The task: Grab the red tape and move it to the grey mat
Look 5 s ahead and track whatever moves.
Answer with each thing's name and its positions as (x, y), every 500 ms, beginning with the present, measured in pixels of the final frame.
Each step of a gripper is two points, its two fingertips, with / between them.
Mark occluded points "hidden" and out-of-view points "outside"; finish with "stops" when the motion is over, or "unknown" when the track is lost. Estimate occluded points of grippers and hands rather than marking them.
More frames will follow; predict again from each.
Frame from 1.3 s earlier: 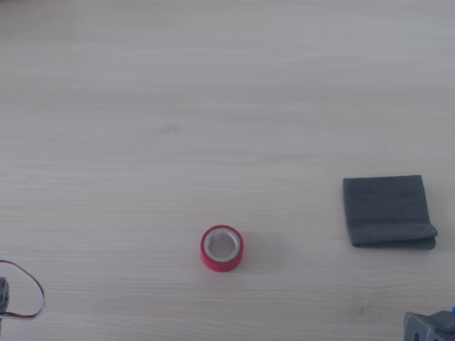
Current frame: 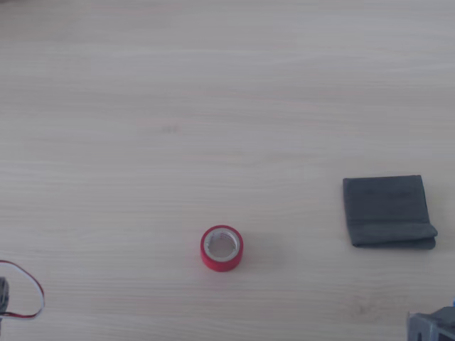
red tape roll: (222, 248) (222, 248) (222, 248) (222, 248) (222, 248) (222, 248) (222, 248) (222, 248) (221, 243) (211, 236) (251, 174)
grey robot gripper: (409, 314)/(417, 318) (374, 257)/(382, 260) (308, 243)/(319, 245) (253, 241)/(271, 246) (236, 244)/(262, 253) (235, 237)/(261, 249) (226, 229)/(252, 243) (221, 237)/(247, 251) (223, 246)/(243, 256) (221, 239)/(232, 245) (261, 174)/(271, 179)

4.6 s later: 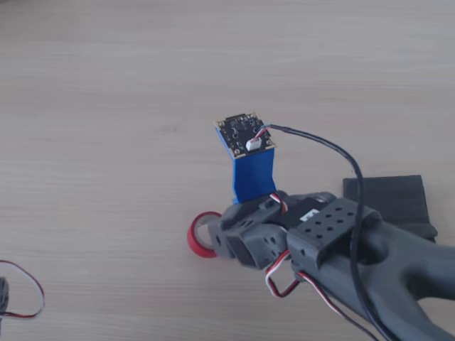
red tape roll: (209, 234) (261, 159) (346, 143) (417, 176) (429, 198) (408, 200) (392, 199) stops
grey robot gripper: (220, 238)/(230, 243) (271, 158)/(281, 163) (353, 143)/(363, 147) (422, 179)/(431, 185) (432, 202)/(441, 209) (413, 202)/(422, 208) (398, 199)/(408, 204) (393, 190)/(411, 203) (402, 159)/(419, 179) (413, 208)/(424, 218) (415, 251)/(424, 253)

